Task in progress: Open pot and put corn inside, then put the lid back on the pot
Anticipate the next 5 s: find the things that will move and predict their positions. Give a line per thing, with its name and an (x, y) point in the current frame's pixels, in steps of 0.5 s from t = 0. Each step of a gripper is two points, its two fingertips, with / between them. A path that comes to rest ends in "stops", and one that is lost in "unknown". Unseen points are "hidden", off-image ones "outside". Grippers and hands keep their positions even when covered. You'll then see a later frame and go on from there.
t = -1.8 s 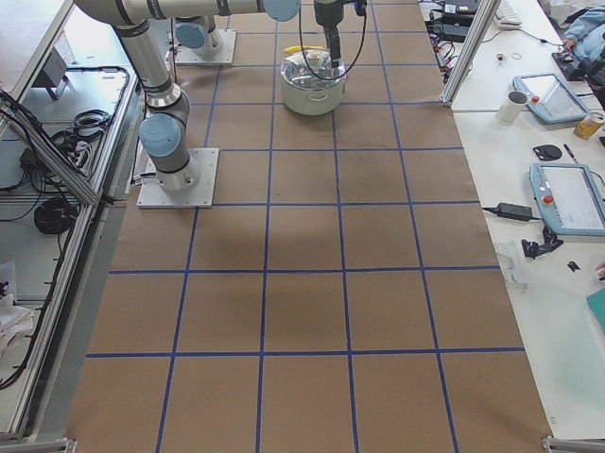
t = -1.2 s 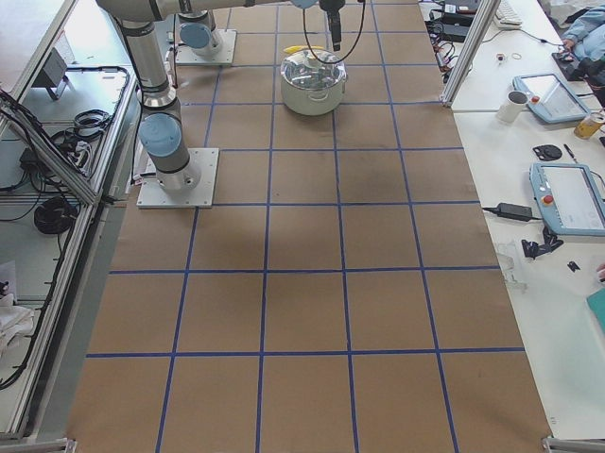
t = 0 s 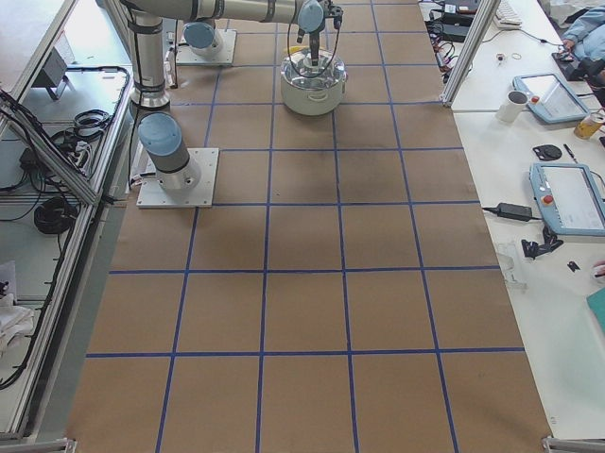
glass pot lid: (314, 68) (314, 67) (318, 71) (327, 87) (337, 102) (340, 113) stops
yellow corn cob: (303, 50) (303, 50) (303, 50) hidden hidden hidden hidden hidden (316, 56) (315, 62) (315, 71)
right gripper: (315, 65)/(315, 59) (315, 63)/(315, 59) (319, 67)/(319, 63) (331, 82)/(330, 77) (342, 97)/(341, 92) (346, 107)/(345, 101) stops
left gripper: outside outside outside outside outside outside outside outside (316, 58)/(316, 53) (315, 63)/(315, 58) (315, 71)/(315, 65)

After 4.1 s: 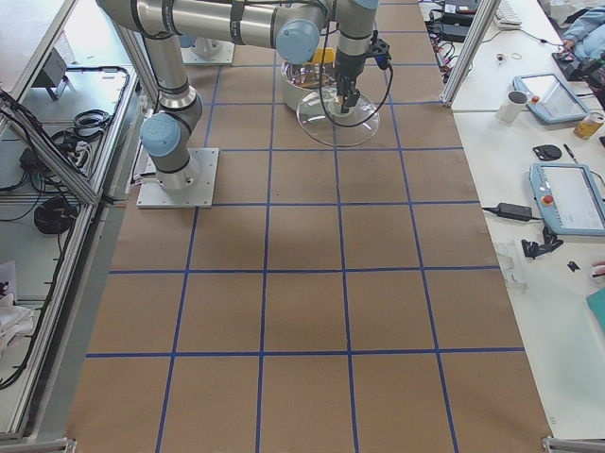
glass pot lid: (338, 117) (338, 117) (338, 116) (336, 109) (330, 86) (323, 64) (319, 57) (317, 59) (315, 62) (314, 66) (314, 67)
yellow corn cob: (316, 56) (315, 64) (314, 73) (314, 79) stops
right gripper: (345, 111)/(343, 106) (345, 111)/(343, 105) (345, 111)/(343, 105) (342, 104)/(341, 98) (334, 82)/(333, 77) (326, 60)/(326, 56) (321, 53)/(321, 49) (318, 55)/(318, 51) (315, 58)/(315, 55) (314, 62)/(314, 58) (315, 63)/(315, 58)
left gripper: (316, 58)/(316, 53) (315, 65)/(315, 60) (315, 73)/(315, 68) (315, 78)/(315, 73) outside outside outside outside outside outside outside

